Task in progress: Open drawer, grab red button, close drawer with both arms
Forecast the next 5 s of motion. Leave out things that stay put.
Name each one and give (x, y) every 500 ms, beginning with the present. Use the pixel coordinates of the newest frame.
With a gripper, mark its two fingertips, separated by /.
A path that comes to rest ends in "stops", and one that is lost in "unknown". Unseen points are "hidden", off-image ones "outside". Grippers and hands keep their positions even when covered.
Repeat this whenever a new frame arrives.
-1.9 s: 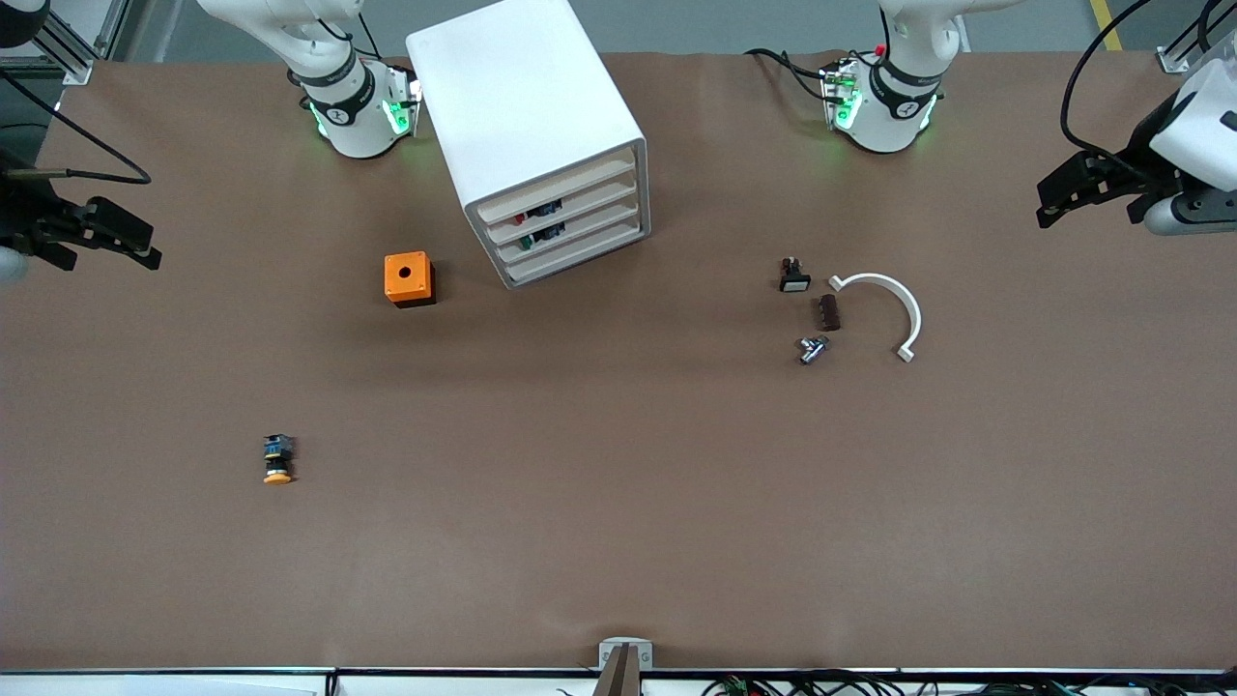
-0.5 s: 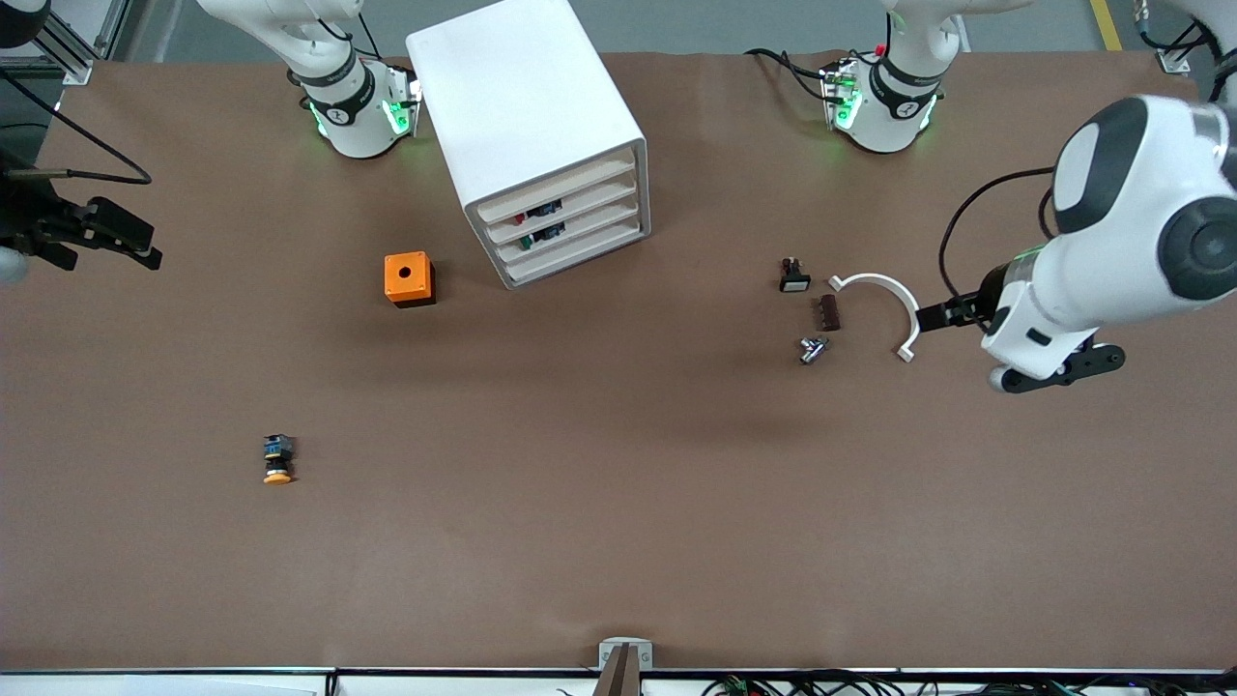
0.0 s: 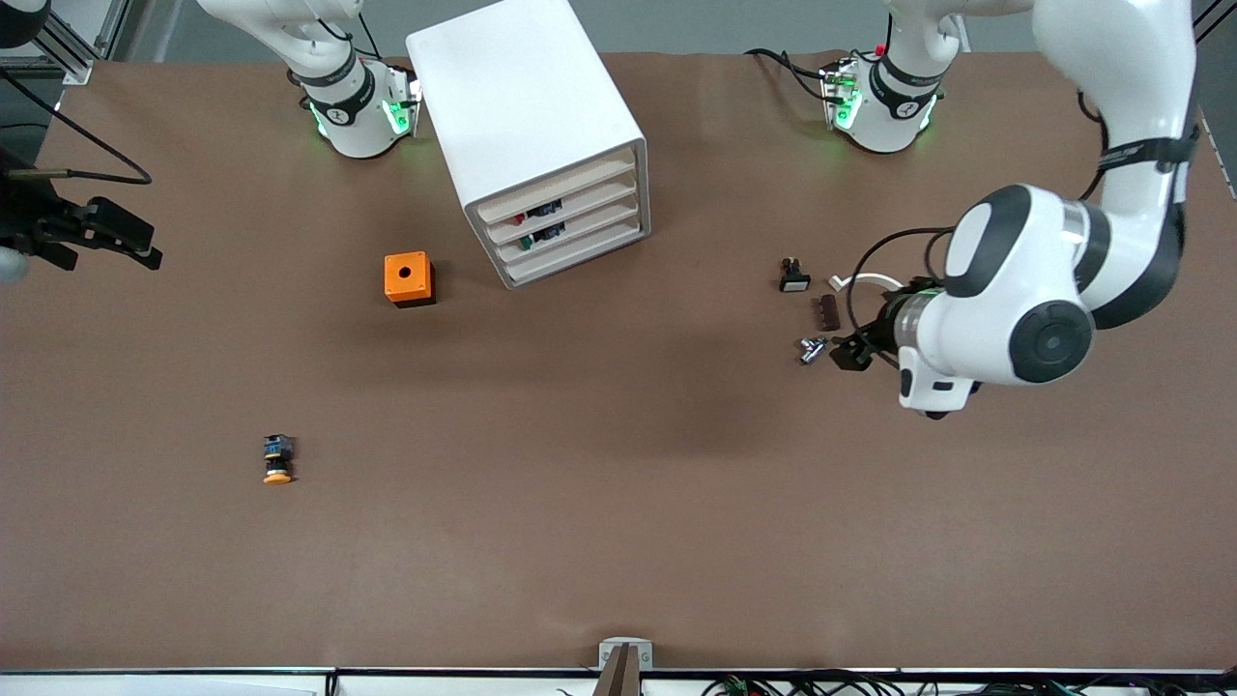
white top drawer: (528, 124) (528, 124) (528, 124) (528, 124) (528, 124) (532, 135) (561, 199) (584, 250) stops
red push button: (537, 211) (537, 211) (537, 211) (537, 211) (537, 211) (539, 215) (568, 264) (589, 308) stops
robot's left gripper: (837, 341)/(883, 299) (747, 340)/(766, 284) (679, 305)/(677, 258) (631, 264)/(620, 234) (595, 225)/(587, 203) (583, 204)/(581, 198) (618, 268)/(616, 262) (638, 310)/(634, 298) (678, 355)/(665, 317) (720, 388)/(715, 338) (737, 390)/(739, 335)
robot's right gripper: (79, 263)/(156, 263) (79, 263)/(156, 263) (79, 263)/(156, 263) (77, 283)/(154, 281) (101, 290)/(170, 295) (188, 284)/(247, 310) (278, 275)/(330, 311) (413, 272)/(455, 317) (518, 283)/(550, 330) (567, 279)/(595, 325) (582, 285)/(607, 324)

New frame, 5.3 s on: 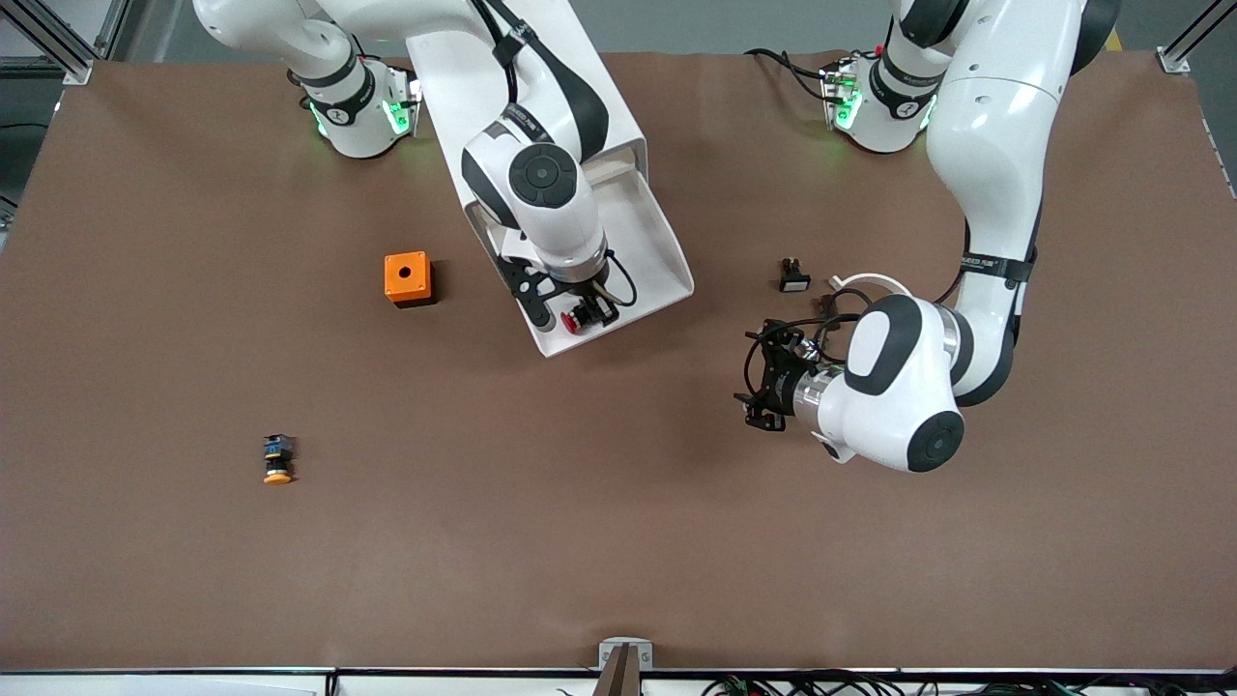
white top drawer: (584, 253) (584, 253) (584, 253) (582, 250) (575, 234) (562, 207) (541, 158) (528, 124) stops
red push button: (588, 311) (534, 339) (481, 367) (425, 397) (360, 437) (321, 462) (326, 462) stops
robot's left gripper: (738, 392)/(748, 336) (752, 398)/(771, 344) (700, 415)/(727, 367) (627, 390)/(665, 354) (609, 348)/(653, 320) (582, 302)/(627, 278) (562, 269)/(606, 245) (554, 251)/(596, 227) (564, 278)/(607, 253) (664, 391)/(710, 357) (817, 417)/(867, 376)
robot's right gripper: (587, 290)/(605, 318) (583, 300)/(596, 318) (517, 331)/(534, 348) (416, 378)/(438, 388) (318, 429)/(341, 433) (315, 450)/(337, 452) (320, 451)/(342, 453) (323, 449)/(344, 451) (305, 453)/(342, 456) (243, 460)/(296, 458) (182, 413)/(241, 408)

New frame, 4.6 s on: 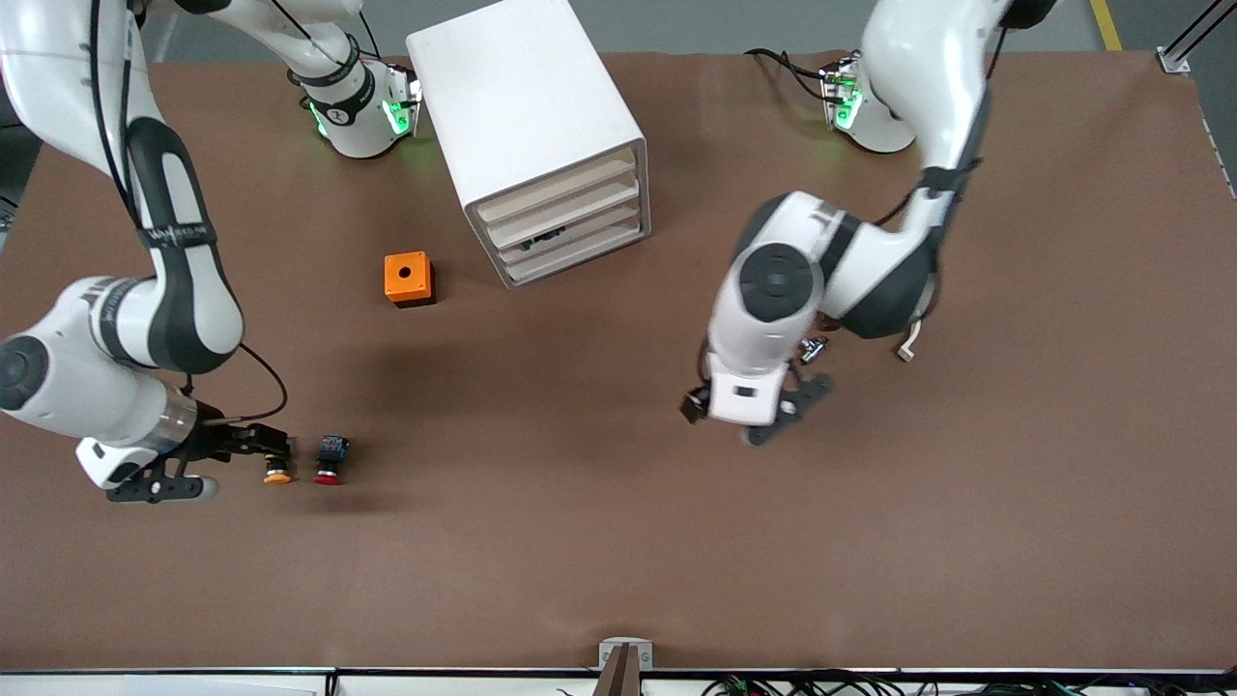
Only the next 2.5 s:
robot's left gripper: (704, 413)/(752, 377) (864, 400)/(918, 359) (1054, 322)/(1126, 290) (1135, 224)/(1223, 208) (1115, 191)/(1204, 181) (1055, 187)/(1140, 183)
robot's right gripper: (228, 455)/(282, 451) (163, 385)/(224, 379) (84, 306)/(157, 297) (79, 280)/(152, 280) (85, 269)/(160, 273) (85, 265)/(160, 268)

